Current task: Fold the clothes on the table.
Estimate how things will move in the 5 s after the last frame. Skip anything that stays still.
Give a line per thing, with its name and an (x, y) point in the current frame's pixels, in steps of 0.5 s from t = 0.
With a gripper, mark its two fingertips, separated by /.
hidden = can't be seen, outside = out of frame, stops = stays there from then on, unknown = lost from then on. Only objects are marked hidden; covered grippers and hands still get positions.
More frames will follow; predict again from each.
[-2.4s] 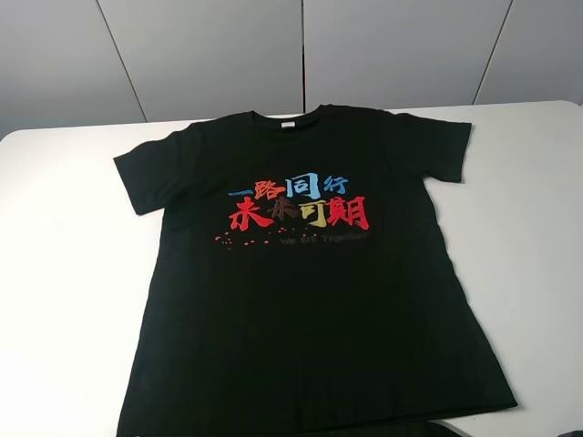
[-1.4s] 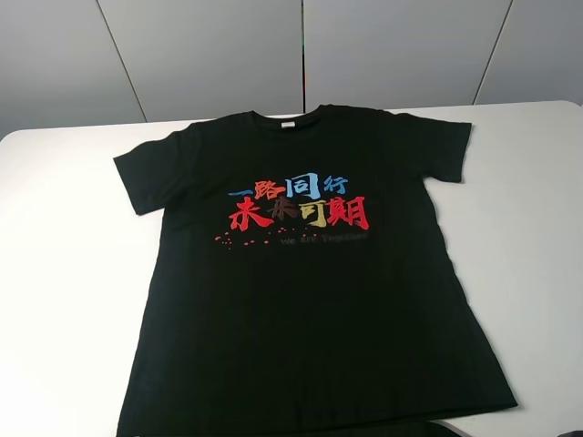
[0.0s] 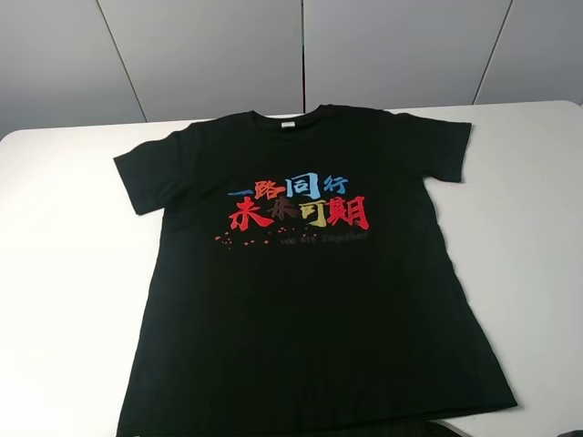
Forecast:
left gripper: outside outside (115, 176)/(125, 162) (128, 201)/(138, 190) (152, 218)/(160, 209) (176, 231)/(182, 223) (171, 232)/(176, 219) (167, 232)/(173, 215) (171, 237)/(177, 218) (173, 238)/(179, 222) (174, 236)/(178, 228)
right gripper: outside outside (439, 179)/(431, 174) (425, 181)/(417, 175) (425, 192)/(418, 186) (430, 206)/(424, 200) (426, 206)/(420, 201) (424, 211)/(417, 202) (415, 214)/(408, 204) stops

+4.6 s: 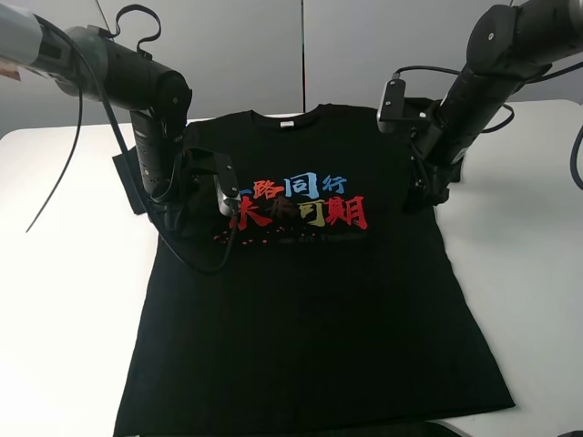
black printed T-shirt: (303, 273) (303, 273) (303, 273) (303, 273) (303, 273) (303, 273) (302, 260) (300, 204) (298, 149) (293, 100) (284, 76)
left gripper: (174, 238)/(179, 224) (174, 235)/(178, 229) (174, 235)/(178, 229) (174, 235)/(178, 229) (174, 235)/(178, 229) (174, 235)/(178, 229) (172, 227)/(175, 223) (165, 167)/(169, 163) (159, 107)/(163, 103) (154, 64)/(159, 60) outside
right gripper: (411, 214)/(404, 205) (413, 220)/(407, 210) (425, 239)/(418, 219) (426, 235)/(420, 219) (421, 227)/(417, 221) (419, 227)/(415, 223) (412, 211)/(409, 207) (419, 153)/(415, 148) (427, 94)/(422, 89) (432, 52)/(426, 47) outside

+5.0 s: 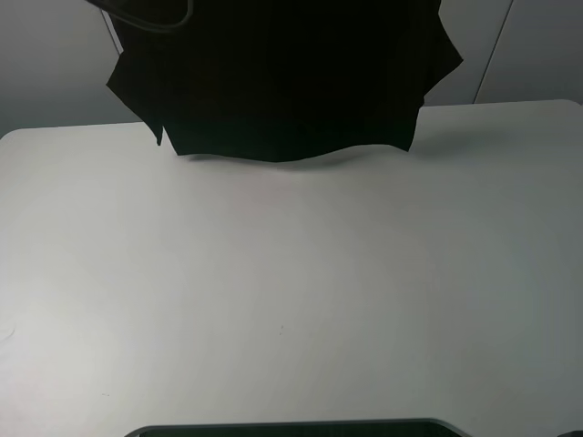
black printed T-shirt: (284, 68) (280, 166) (269, 236) (260, 204) (269, 206) (267, 196) (261, 198) (261, 198) (261, 198) (275, 199) (347, 189)
left gripper: outside (138, 140)/(144, 137) (98, 270)/(105, 266) (109, 208)/(114, 205) (148, 224)/(152, 220) (147, 219)/(154, 214) (140, 222)/(156, 209) (141, 225)/(155, 211) (145, 227)/(156, 214) stops
right gripper: outside (418, 171)/(413, 167) (440, 267)/(434, 262) (415, 187)/(409, 183) (406, 197)/(401, 193) (401, 170)/(395, 165) (393, 166)/(383, 153) (394, 173)/(387, 155) (389, 181)/(386, 160) (401, 170)/(398, 163) (455, 141)/(452, 135)

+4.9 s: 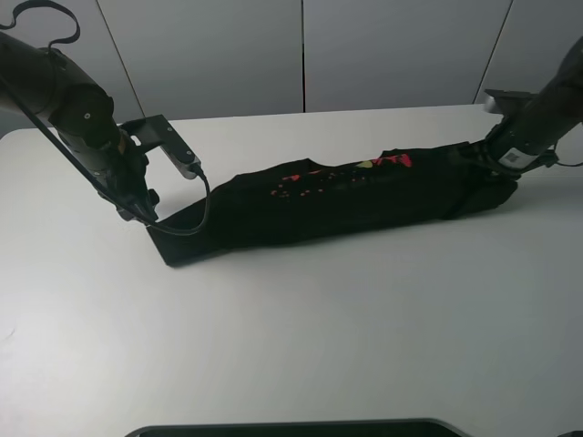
black printed T-shirt: (333, 198) (391, 158) (350, 191) (320, 197) stops
right gripper: (455, 160)/(452, 154) (457, 81)/(454, 74) (345, 187)/(340, 183) (284, 174)/(280, 167) (305, 193)/(281, 186) outside outside outside outside outside outside

